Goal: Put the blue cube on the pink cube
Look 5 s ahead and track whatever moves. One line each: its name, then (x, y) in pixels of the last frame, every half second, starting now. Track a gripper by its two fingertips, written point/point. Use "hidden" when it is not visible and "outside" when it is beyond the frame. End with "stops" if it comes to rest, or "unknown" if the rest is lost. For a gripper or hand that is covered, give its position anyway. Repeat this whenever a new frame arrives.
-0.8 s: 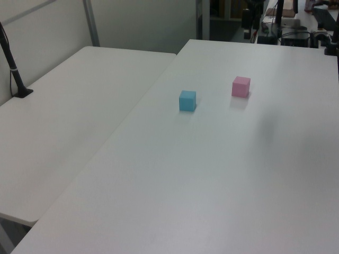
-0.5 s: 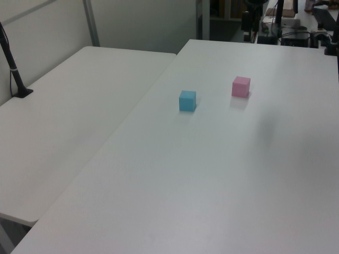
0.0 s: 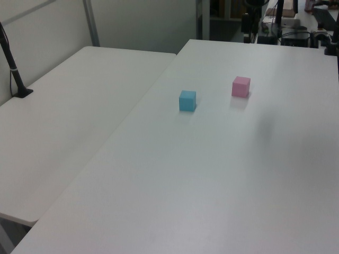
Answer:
blue cube: (188, 101) (188, 101) (187, 101) (186, 99) (182, 102) (182, 102) (182, 102) (182, 102) (182, 102) (181, 99) (185, 85)
gripper: (254, 33)/(247, 42) (220, 52)/(212, 61) (194, 86)/(187, 97) (190, 91)/(183, 102) (186, 92)/(179, 105) (186, 82)/(179, 94) (186, 85)/(179, 97) (187, 86)/(180, 98) (188, 91)/(181, 103) (188, 99)/(183, 108) (186, 81)/(181, 89)

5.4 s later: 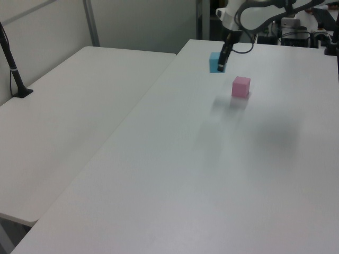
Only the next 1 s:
blue cube: (218, 62) (239, 74) (243, 71)
gripper: (223, 62)/(219, 70) (244, 73)/(242, 80) (248, 69)/(246, 76)

